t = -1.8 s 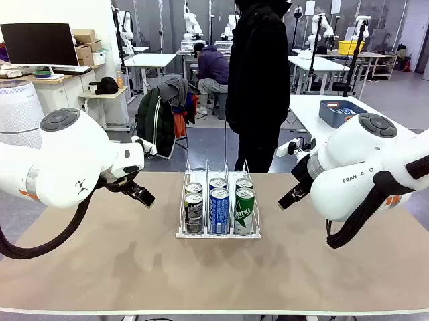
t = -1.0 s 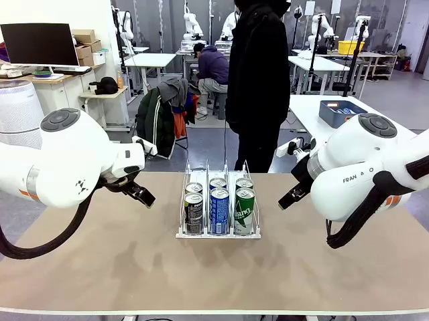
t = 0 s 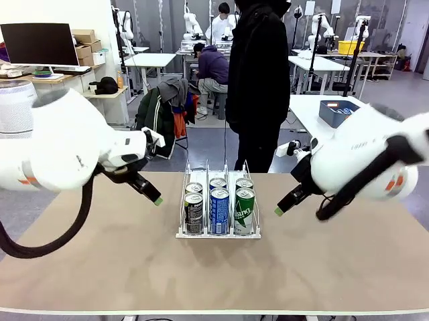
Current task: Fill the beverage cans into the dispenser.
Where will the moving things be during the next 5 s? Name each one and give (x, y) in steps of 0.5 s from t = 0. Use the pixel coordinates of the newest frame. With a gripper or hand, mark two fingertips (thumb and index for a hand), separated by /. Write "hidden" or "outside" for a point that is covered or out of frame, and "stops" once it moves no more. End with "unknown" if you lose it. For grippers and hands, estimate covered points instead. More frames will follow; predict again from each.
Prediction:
robot's left gripper: (158, 204)/(140, 189) (127, 170)/(116, 156) (96, 133)/(83, 118) (92, 127)/(76, 113) stops
robot's right gripper: (297, 201)/(279, 212) (317, 170)/(309, 178) (338, 125)/(332, 128) (348, 112)/(340, 115) (352, 90)/(344, 95) (369, 44)/(357, 51) (374, 41)/(362, 47) (374, 43)/(362, 48) (393, 38)/(386, 42) (399, 34)/(393, 38) (399, 34)/(393, 38)

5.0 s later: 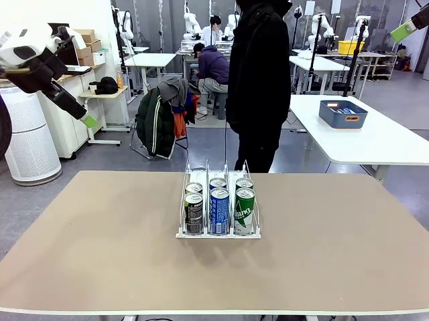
robot's left gripper: (92, 126)/(78, 111) (80, 102)/(75, 90) (79, 86)/(75, 76) (76, 83)/(72, 73) (68, 55)/(63, 47) (71, 31)/(65, 22) stops

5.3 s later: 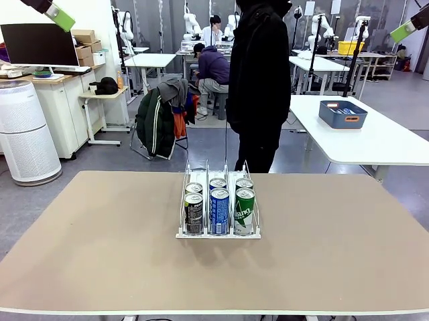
blue plastic bin: (343, 114) (343, 114) (343, 114) (343, 114) (343, 114) (342, 114) (334, 101) (323, 80) (295, 83) (262, 93) (237, 100)
hand on the left: outside outside outside outside outside outside outside (308, 60)/(311, 64) (274, 69)/(277, 74) (233, 79)/(234, 88) (202, 87)/(202, 97)
hand on the right: outside outside outside outside (351, 112)/(351, 119) (350, 112)/(353, 118) (340, 97)/(345, 105) (324, 74)/(331, 83) (303, 74)/(310, 81) (280, 80)/(286, 85) (263, 86)/(269, 90)

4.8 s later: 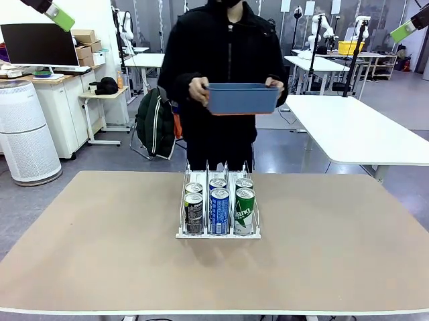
green beverage can: hidden hidden hidden hidden hidden (209, 108) (212, 108) (226, 65) (290, 82) (296, 88) (298, 86)
blue plastic bin: (242, 98) (229, 103) (216, 107) (214, 113) (212, 116) (212, 112) (213, 114) (209, 113) (204, 113) (199, 118) (194, 117)
hand on the left: (208, 86)/(208, 96) (194, 90)/(193, 99) (180, 94)/(177, 102) (177, 100)/(174, 109) (176, 103)/(172, 110) (176, 99)/(171, 106) (179, 100)/(174, 107) (176, 101)/(170, 107) (172, 100)/(164, 106) (167, 106)/(159, 112) (163, 104)/(155, 110)
hand on the right: (267, 84)/(272, 88) (257, 88)/(264, 93) (248, 93)/(255, 99) (246, 100)/(253, 103) (239, 98)/(244, 96) (223, 93)/(223, 90) (212, 105)/(208, 108) (226, 60)/(223, 66) (282, 73)/(296, 87) (286, 81)/(303, 95) (287, 79)/(306, 92)

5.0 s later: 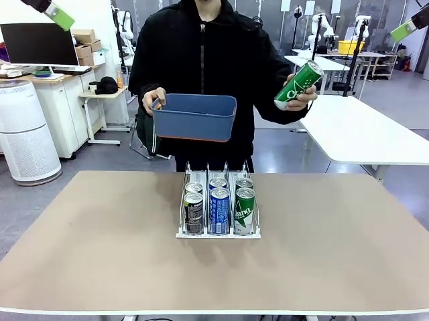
green beverage can: (298, 86) (303, 96) (306, 93) (305, 95) (305, 95) (304, 92) stops
blue plastic bin: (194, 117) (202, 118) (205, 118) stops
hand on the left: (163, 104)/(155, 110) (172, 103)/(162, 110) (174, 104)/(165, 110) stops
hand on the right: (287, 79)/(306, 92) (291, 89)/(310, 102) (294, 86)/(312, 100) (293, 88)/(312, 102) (293, 88)/(312, 101) (292, 86)/(311, 99) stops
robot's right gripper: (399, 34)/(393, 38) (399, 34)/(393, 38) (399, 34)/(393, 38) (393, 38)/(388, 40) (361, 52)/(356, 54) (338, 58)/(333, 61) (328, 66)/(323, 69) (322, 69)/(316, 73) (317, 77)/(311, 80) (313, 83)/(307, 86) (307, 87)/(304, 89)

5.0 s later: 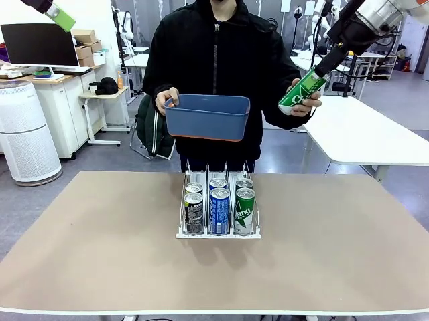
green beverage can: (302, 91) (302, 90) (302, 90) (302, 90) (302, 90) (302, 90) (302, 91) (302, 91) (302, 91) (302, 91) (312, 102)
blue plastic bin: (207, 118) (207, 118) (207, 117) (207, 116) (207, 116) (207, 116) (208, 116) (207, 120) (207, 114) (213, 106) (215, 103)
hand on the left: (176, 104)/(166, 110) (176, 104)/(166, 110) (176, 103)/(166, 109) (177, 102)/(167, 109) (177, 102)/(167, 109) (177, 102)/(167, 109) (177, 103)/(167, 110) (175, 107)/(166, 114) (175, 103)/(166, 109) (179, 93)/(173, 101) (181, 90)/(175, 98)
hand on the right: (292, 84)/(310, 97) (292, 83)/(311, 96) (290, 82)/(310, 96) (291, 82)/(311, 96) (291, 82)/(311, 96) (290, 79)/(315, 97) (289, 72)/(330, 106) (299, 89)/(334, 116) (263, 100)/(273, 130) (251, 90)/(258, 103) (249, 86)/(255, 95)
robot's right gripper: (307, 87)/(304, 89) (306, 86)/(305, 87) (307, 84)/(303, 86) (308, 85)/(304, 86) (308, 85)/(304, 86) (308, 85)/(304, 86) (307, 85)/(303, 86) (307, 85)/(303, 86) (307, 85)/(303, 86) (307, 85)/(303, 86) (316, 94)/(314, 98)

